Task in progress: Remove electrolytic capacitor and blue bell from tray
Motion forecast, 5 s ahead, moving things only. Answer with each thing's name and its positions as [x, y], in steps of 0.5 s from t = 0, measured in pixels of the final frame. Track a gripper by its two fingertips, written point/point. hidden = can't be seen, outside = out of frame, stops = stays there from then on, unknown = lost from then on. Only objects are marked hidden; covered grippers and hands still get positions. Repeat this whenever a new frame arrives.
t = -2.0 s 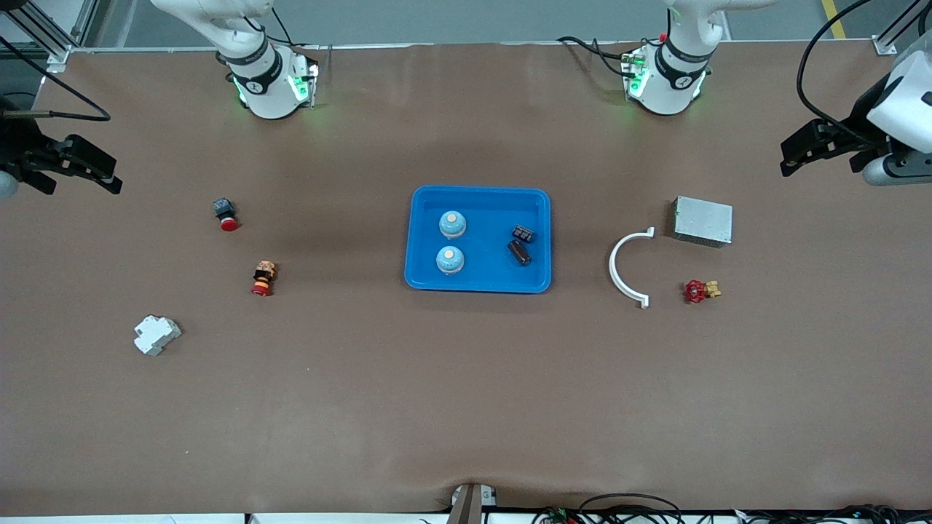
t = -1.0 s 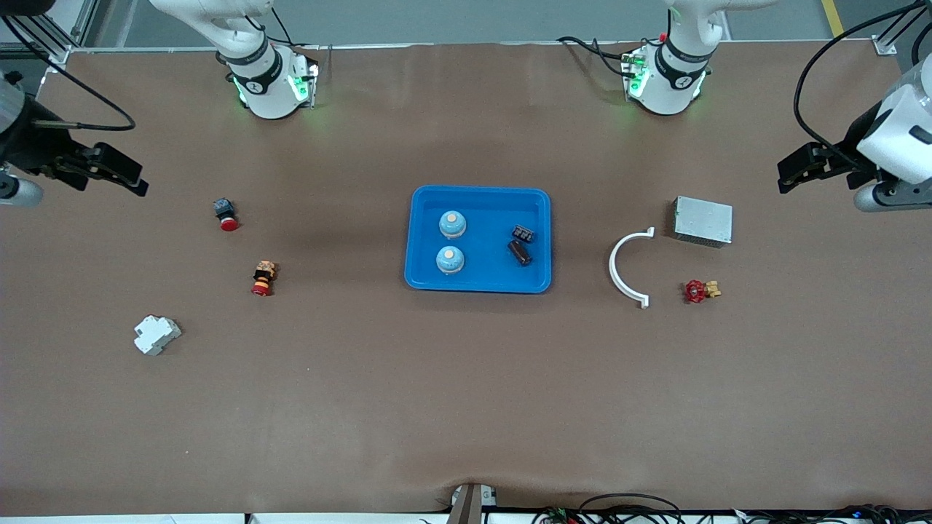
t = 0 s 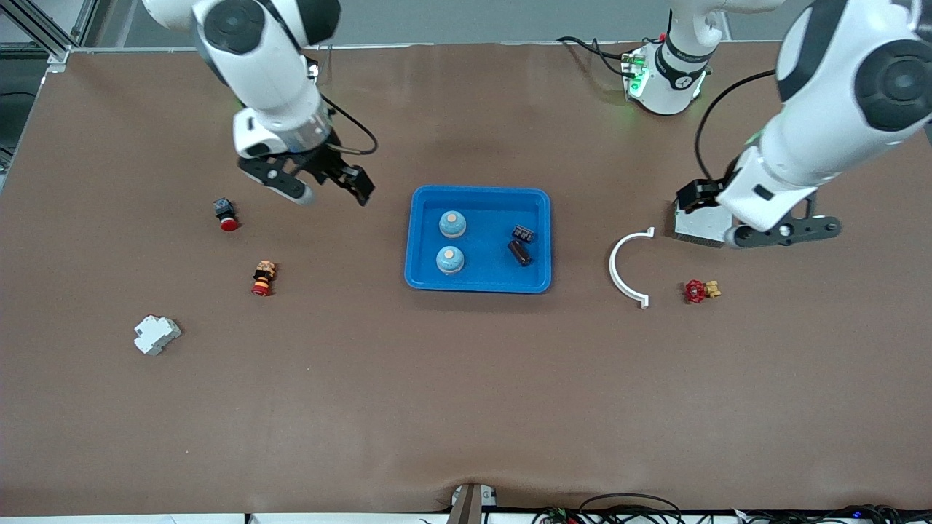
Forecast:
blue bell: [450, 261] [450, 261] [450, 261] [450, 261] [450, 261] [450, 261] [450, 261] [450, 261] [448, 258] [429, 256] [372, 259]
robot's left gripper: [690, 209]/[746, 203] [636, 220]/[686, 208] [607, 235]/[653, 220] [569, 250]/[610, 230] [533, 260]/[569, 238] [512, 263]/[541, 239] [506, 260]/[525, 242] [508, 259]/[526, 243] [509, 255]/[517, 247] [526, 240]/[536, 232] [573, 240]/[584, 230]
robot's right gripper: [324, 181]/[362, 201] [387, 202]/[420, 224] [412, 221]/[442, 244] [422, 243]/[450, 265] [429, 249]/[456, 272] [431, 251]/[458, 274] [434, 252]/[460, 273] [440, 256]/[458, 271] [434, 252]/[453, 267] [419, 245]/[440, 259] [360, 250]/[385, 261]

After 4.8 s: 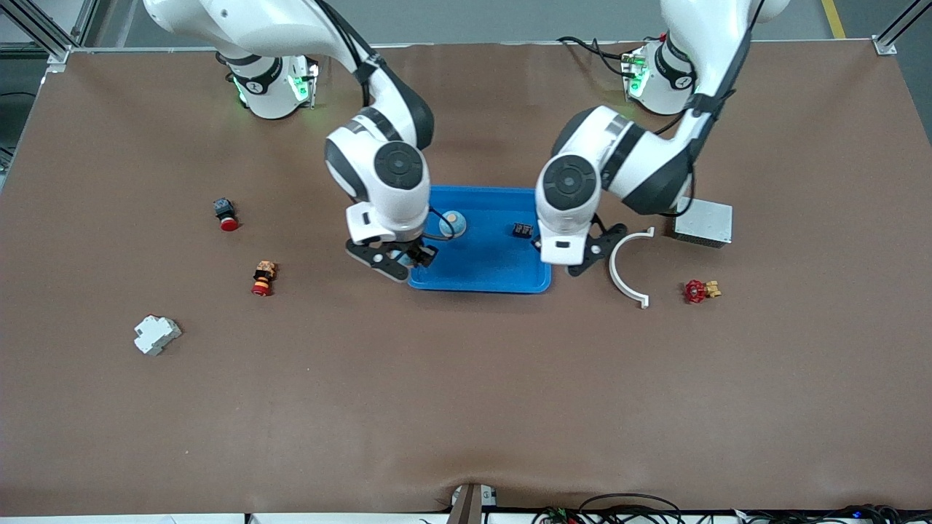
blue bell: [409, 258] [327, 261] [250, 265] [206, 272] [210, 274] [220, 277] stops
robot's left gripper: [554, 238]/[564, 229] [593, 236]/[604, 226] [658, 238]/[669, 228] [689, 244]/[700, 236] [712, 256]/[724, 249] [735, 260]/[747, 256] [749, 265]/[762, 262] [739, 279]/[751, 276] [756, 288]/[770, 285] [750, 297]/[789, 288] [713, 289]/[752, 272]
robot's right gripper: [393, 249]/[416, 262] [312, 249]/[339, 258] [234, 261]/[263, 264] [189, 274]/[216, 274] [197, 277]/[222, 277] [206, 280]/[230, 280] [210, 282]/[233, 282] [201, 282]/[236, 282] [198, 282]/[234, 280] [196, 268]/[235, 273] [290, 240]/[326, 256]

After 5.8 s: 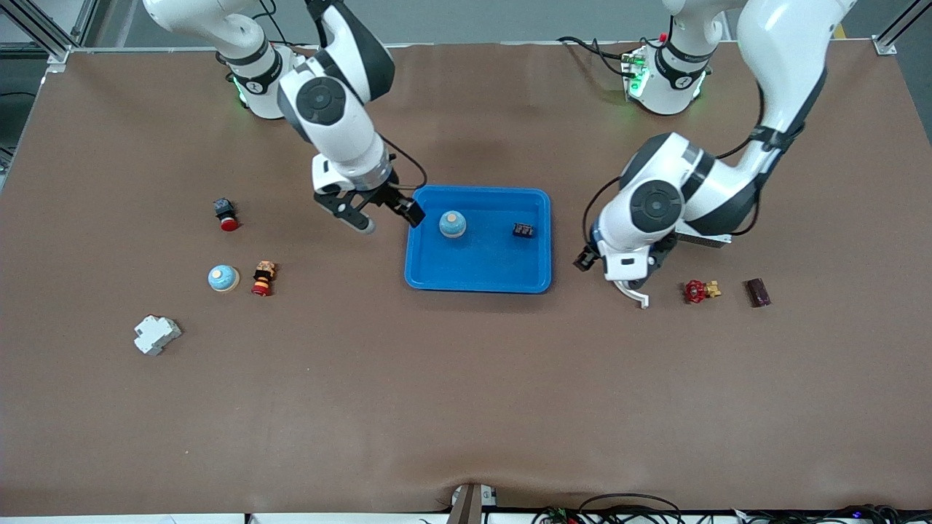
blue bell: [453, 224] [453, 224] [453, 224] [453, 224] [453, 224] [453, 224] [454, 232] [428, 246] [345, 273] [266, 297] [228, 311]
robot's left gripper: [585, 260]/[606, 234] [549, 262]/[563, 227] [523, 247]/[533, 215] [520, 249]/[527, 220] [519, 239]/[524, 222] [530, 249]/[532, 236] [562, 265]/[564, 251] [630, 264]/[638, 250] [671, 257]/[680, 245] [665, 255]/[674, 244] [656, 266]/[665, 256]
robot's right gripper: [381, 204]/[413, 224] [417, 189]/[448, 208] [431, 205]/[460, 225] [437, 213]/[465, 233] [437, 216]/[465, 236] [444, 220]/[462, 233] [446, 224]/[464, 238] [417, 237]/[437, 252] [338, 266]/[361, 278] [251, 295]/[277, 303] [209, 309]/[235, 313]

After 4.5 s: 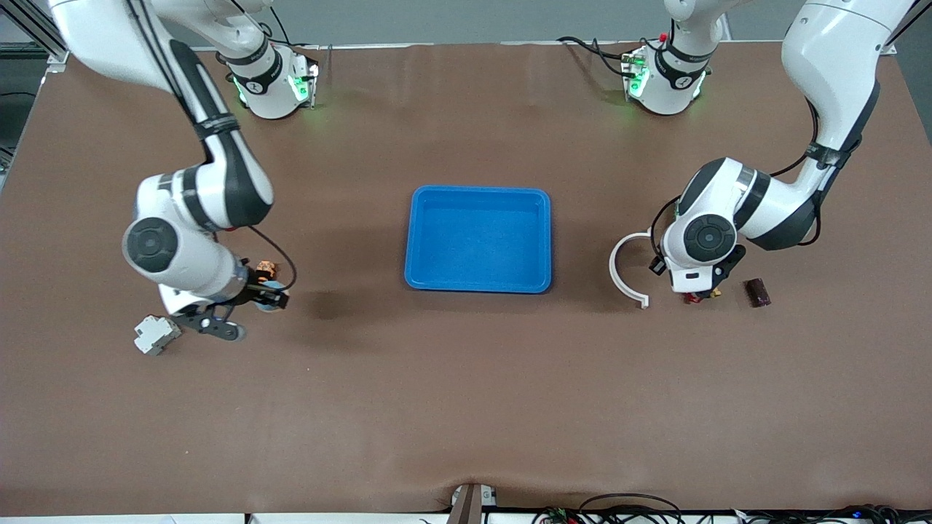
blue bell: [268, 297] [228, 311] [213, 324] [207, 330] stops
robot's left gripper: [665, 254]/[674, 243] [656, 266]/[666, 256] [650, 269]/[660, 260] [650, 276]/[659, 266] [645, 277]/[668, 253] [643, 260]/[670, 229] [663, 245]/[692, 209] [691, 246]/[727, 209] [759, 219]/[813, 196] [808, 198]/[875, 190] [812, 211]/[881, 205]
robot's right gripper: [253, 295]/[279, 303] [209, 309]/[235, 313] [198, 325]/[223, 326] [191, 332]/[216, 333] [193, 335]/[218, 336] [190, 335]/[215, 336] [188, 337]/[213, 337] [180, 337]/[218, 338] [167, 326]/[207, 327] [174, 312]/[216, 314] [147, 266]/[195, 268]

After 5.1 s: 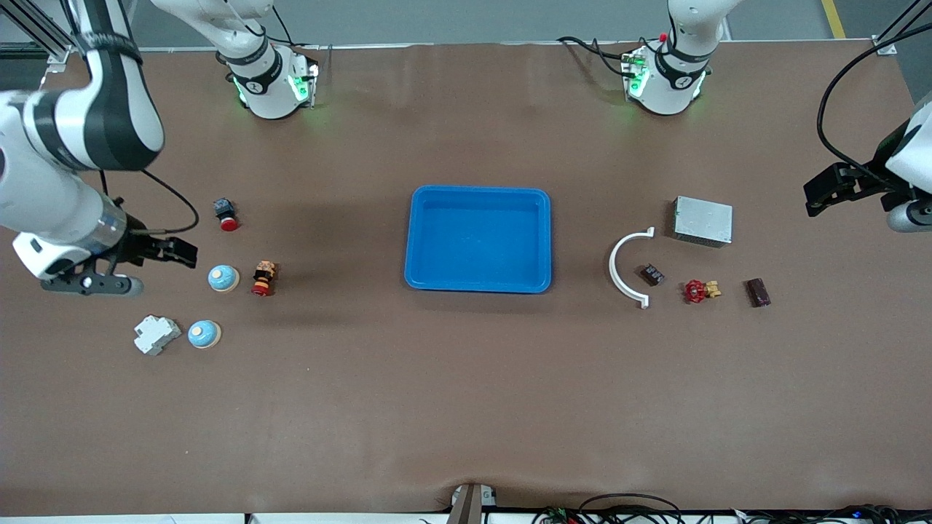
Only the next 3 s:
robot's left gripper: [811, 211]/[881, 206] [828, 179]/[894, 175] [817, 159]/[885, 156] [815, 147]/[883, 145] [812, 148]/[879, 145] [816, 146]/[884, 143] [814, 141]/[882, 138]
robot's right gripper: [144, 261]/[192, 263] [112, 225]/[165, 228] [85, 211]/[143, 215] [61, 197]/[123, 201] [74, 193]/[132, 196] [70, 181]/[129, 183] [70, 179]/[129, 181]

